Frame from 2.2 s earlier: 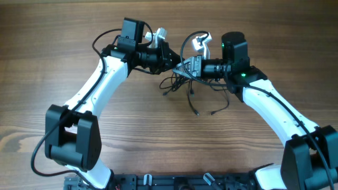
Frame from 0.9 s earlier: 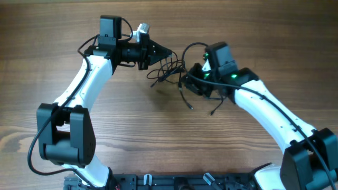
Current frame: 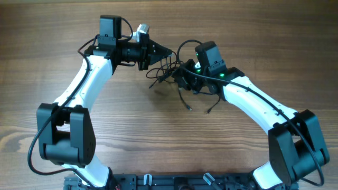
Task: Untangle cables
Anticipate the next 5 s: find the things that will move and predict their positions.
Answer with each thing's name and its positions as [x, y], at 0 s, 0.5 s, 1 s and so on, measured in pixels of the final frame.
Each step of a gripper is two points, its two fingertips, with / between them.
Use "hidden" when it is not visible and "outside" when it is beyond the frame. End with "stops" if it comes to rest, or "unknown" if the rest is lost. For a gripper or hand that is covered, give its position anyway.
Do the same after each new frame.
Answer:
tangled black cables: [173, 77] [173, 75] [172, 74] [171, 76] [170, 78] [174, 83] [177, 88] [178, 88] [178, 86] [178, 89] [177, 91]
robot's left gripper: [171, 53]/[171, 53] [171, 53]/[171, 53] [171, 53]/[171, 53] [169, 54]/[169, 54] [150, 56]/[150, 56] [154, 83]/[167, 76] [165, 97]/[177, 96] [162, 86]/[181, 83] [129, 79]/[151, 68] [114, 78]/[133, 64] [110, 92]/[127, 76]
robot's right gripper: [173, 76]/[175, 79] [170, 69]/[173, 73] [170, 68]/[170, 68] [177, 64]/[177, 64] [204, 62]/[205, 62] [212, 64]/[212, 64] [220, 62]/[220, 62] [221, 60]/[221, 60] [212, 58]/[225, 61] [169, 66]/[184, 61] [164, 90]/[169, 88]

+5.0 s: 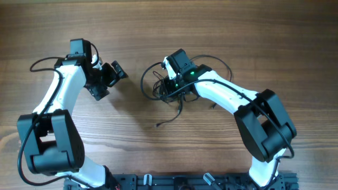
tangled black cables: [177, 91] [176, 92] [176, 92] [175, 93] [177, 90] [176, 90] [174, 81] [165, 64] [171, 73] [189, 82] [186, 86]
robot's left gripper: [110, 92]/[127, 76] [123, 95]/[138, 80] [133, 97]/[147, 84] [135, 96]/[148, 84] [143, 89]/[154, 79] [152, 94]/[158, 89] [151, 84]/[151, 84] [112, 65]/[112, 65] [108, 81]/[108, 81] [108, 91]/[122, 83] [131, 82]/[146, 78]
robot's right gripper: [164, 90]/[169, 88] [165, 89]/[170, 88] [166, 90]/[170, 89] [165, 90]/[165, 89] [163, 86]/[163, 86] [163, 86]/[163, 86] [169, 67]/[169, 67] [182, 54]/[182, 54] [204, 64]/[205, 64] [208, 65]/[208, 65] [196, 69]/[198, 69]

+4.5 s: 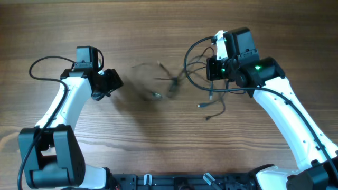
tangled black cables: [189, 82] [186, 86] [183, 89] [183, 89] [183, 89] [183, 89] [184, 89] [184, 94] [178, 88] [175, 86] [176, 86]
robot's left gripper: [108, 91]/[122, 83] [131, 82]/[146, 78] [131, 82]/[146, 78] [131, 82]/[145, 78] [131, 82]/[145, 78] [131, 82]/[145, 78] [131, 82]/[145, 78] [131, 82]/[145, 78] [129, 81]/[144, 77] stops
robot's right gripper: [208, 65]/[208, 65] [196, 69]/[198, 69] [176, 77]/[191, 75] [186, 80]/[192, 80] [188, 94]/[195, 95] [188, 94]/[193, 95] [190, 98]/[192, 98] [181, 102]/[181, 102] [174, 83]/[174, 83] [166, 79]/[167, 79] [177, 81]/[177, 81]

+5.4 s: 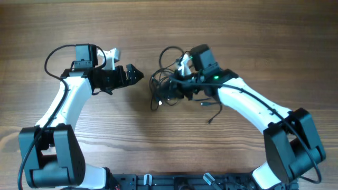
tangled black cables: [174, 87] [173, 90] [172, 91] [170, 91] [170, 91] [170, 91] [170, 90] [175, 82] [181, 74] [189, 83] [198, 92]
robot's left gripper: [124, 81]/[142, 76] [114, 83]/[132, 70] [115, 87]/[133, 75] [115, 88]/[133, 75] [115, 88]/[133, 75] [118, 88]/[136, 75] [128, 90]/[143, 77] [140, 88]/[155, 79] [135, 89]/[153, 80] [138, 87]/[155, 77] [150, 84]/[167, 78]
robot's right gripper: [159, 92]/[159, 92] [146, 108]/[147, 108] [135, 112]/[156, 109] [162, 76]/[178, 77] [180, 85]/[188, 87] [182, 85]/[184, 86] [178, 72]/[178, 72] [164, 35]/[164, 35] [212, 17]/[212, 17] [241, 33]/[242, 33] [220, 40]/[220, 40]

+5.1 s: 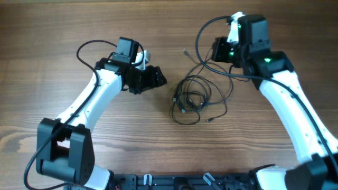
tangled black cables: [200, 94] [202, 92] [202, 92] [202, 92] [202, 92] [200, 92] [172, 79] [169, 87] stops
robot's left gripper: [151, 86]/[166, 82] [171, 105]/[189, 105] [195, 115]/[201, 114] [188, 108]/[196, 101] [183, 115]/[191, 108] [183, 106]/[184, 106] [147, 71]/[147, 71] [139, 77]/[143, 63] [105, 91]/[119, 70] [94, 103]/[110, 83] [114, 87]/[127, 74]
robot's right gripper: [213, 46]/[213, 46] [213, 46]/[232, 54] [226, 52]/[240, 60] [226, 53]/[240, 61] [226, 53]/[240, 61] [226, 56]/[240, 65] [198, 68]/[209, 72] [168, 87]/[178, 90] [146, 93]/[161, 87] [139, 102]/[148, 96] [143, 81]/[143, 81]

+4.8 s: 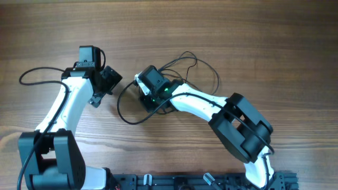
tangled black cables: [168, 88] [171, 88] [172, 88] [172, 88] [173, 88] [172, 91] [170, 94] stops
robot's left gripper: [100, 98]/[116, 81] [128, 85]/[137, 77] [150, 82]/[160, 79] [157, 80]/[158, 79] [160, 84]/[164, 83] [158, 90]/[158, 90] [156, 72]/[157, 72] [141, 79]/[144, 79] [126, 91]/[143, 84] [99, 93]/[118, 78] [96, 92]/[114, 76]
robot's right gripper: [144, 100]/[144, 100] [155, 65]/[155, 65] [152, 66]/[152, 66] [152, 66]/[152, 66] [152, 67]/[152, 67] [162, 71]/[167, 72] [162, 68]/[175, 70] [173, 71]/[189, 71] [196, 67]/[218, 68] [176, 64]/[196, 60] [151, 109]/[152, 109]

